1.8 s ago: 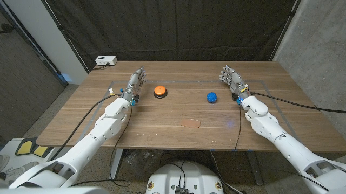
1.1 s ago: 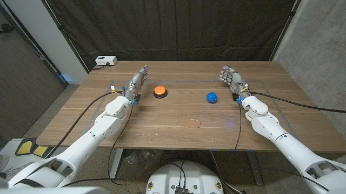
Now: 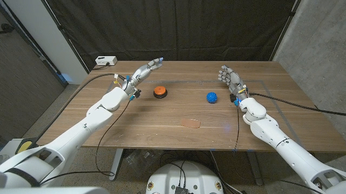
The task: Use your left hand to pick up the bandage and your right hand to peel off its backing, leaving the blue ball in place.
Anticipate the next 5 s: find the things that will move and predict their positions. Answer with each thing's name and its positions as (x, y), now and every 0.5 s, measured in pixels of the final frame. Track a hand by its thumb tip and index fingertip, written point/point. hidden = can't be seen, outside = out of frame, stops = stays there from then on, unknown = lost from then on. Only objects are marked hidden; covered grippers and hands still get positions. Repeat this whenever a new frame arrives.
left robot hand: (158, 67)/(162, 58) (168, 70)/(170, 61) (174, 75)/(178, 65) (177, 85)/(183, 71) (178, 94)/(185, 81) (178, 103)/(186, 90) (176, 110)/(184, 98) (173, 115)/(181, 105) (172, 117)/(180, 108) (176, 118)/(182, 110) (178, 119)/(184, 112)
right robot hand: (225, 74)/(224, 66) (224, 74)/(222, 66) (224, 75)/(221, 67) (223, 76)/(220, 68) (224, 77)/(220, 69) (224, 77)/(220, 70) (224, 79)/(220, 72) (224, 80)/(220, 73) (225, 80)/(221, 73) (226, 81)/(222, 74) (228, 81)/(224, 74)

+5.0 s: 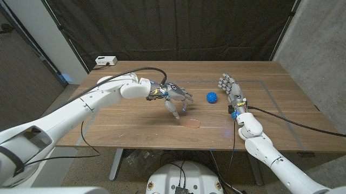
tan bandage: (190, 123) (190, 123) (190, 123) (190, 123) (190, 123) (190, 123) (191, 123) (192, 123) (190, 122) (187, 121) (184, 119)
left robot hand: (178, 119)/(184, 112) (180, 121)/(185, 113) (180, 123)/(185, 115) (180, 124)/(184, 116) (179, 125)/(183, 118) (179, 124)/(183, 118) (181, 124)/(183, 119) (182, 124)/(184, 120) (183, 124)/(184, 120) (184, 122)/(185, 119) (185, 121)/(186, 118)

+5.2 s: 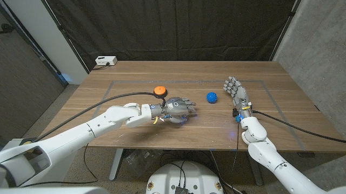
tan bandage: (183, 118) (182, 116) (182, 114) (182, 114) (184, 113) (184, 111) (185, 110) (187, 109) (189, 106) (191, 100) (193, 94)
left robot hand: (185, 120)/(186, 117) (186, 118)/(187, 114) (186, 116)/(187, 111) (183, 116)/(184, 110) (183, 115)/(185, 111) (185, 115)/(187, 112) (187, 113)/(187, 110) (188, 111)/(189, 108) (190, 107)/(191, 105) (192, 99)/(191, 97) (194, 91)/(192, 89)

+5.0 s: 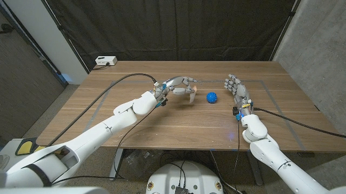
tan bandage: (193, 94) (196, 91) (199, 88) (200, 86) (201, 85) (202, 82) stops
white bandage backing: (192, 98) (196, 94) (198, 92) (199, 89) (201, 87) (202, 84) stops
left robot hand: (194, 91)/(192, 89) (196, 85)/(196, 84) (199, 82)/(198, 80) (200, 80)/(200, 78) (201, 78)/(202, 77) (203, 77)/(204, 76) stops
right robot hand: (234, 82)/(230, 75) (231, 79)/(226, 70) (226, 74)/(223, 65) (220, 71)/(222, 64) (218, 73)/(220, 66) (217, 76)/(219, 66) (215, 80)/(216, 70) (213, 81)/(212, 73) (211, 84)/(211, 77) (209, 85)/(209, 79) (207, 84)/(208, 80)

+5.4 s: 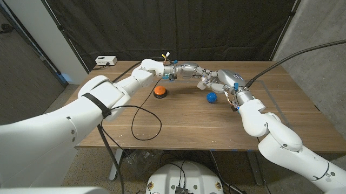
tan bandage: (203, 82) (204, 82) (205, 82) (206, 80) (207, 79) (208, 78) (210, 79) (210, 82) (208, 81) (205, 81) (205, 81)
white bandage backing: (203, 84) (204, 84) (205, 84) (206, 82) (208, 80) (209, 79) (211, 78) (213, 78) (211, 77) (209, 77) (209, 76)
right robot hand: (205, 84)/(207, 80) (204, 84)/(205, 80) (205, 82)/(206, 78) (206, 80)/(207, 76) (209, 80)/(209, 76) (211, 78)/(210, 75) (214, 78)/(212, 74) (216, 77)/(214, 74) (215, 77)/(213, 72) (213, 75)/(211, 72) (212, 75)/(211, 71)

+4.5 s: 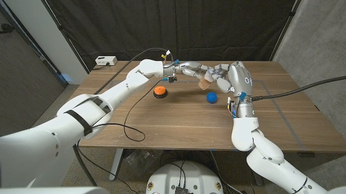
tan bandage: (205, 81) (205, 81) (205, 82) (206, 77) (206, 76) (205, 76) (205, 74) stops
white bandage backing: (209, 77) (209, 76) (209, 74) (208, 74) (208, 73) (209, 72) (209, 72) (209, 72) (210, 71) (214, 69) (222, 68)
left robot hand: (202, 78)/(208, 72) (202, 76)/(207, 71) (204, 75)/(207, 70) (203, 74)/(206, 70) (201, 75)/(205, 70) (202, 81)/(204, 71) (205, 82)/(204, 72) (206, 78)/(204, 70) (204, 80)/(202, 71) stops
right robot hand: (213, 75)/(211, 72) (212, 75)/(211, 71) (212, 73)/(211, 70) (212, 72)/(210, 69) (212, 72)/(210, 68) (213, 71)/(211, 67) (213, 71)/(210, 67) (213, 71)/(211, 67) (215, 70)/(212, 66) (220, 70)/(217, 66) (227, 70)/(225, 65)

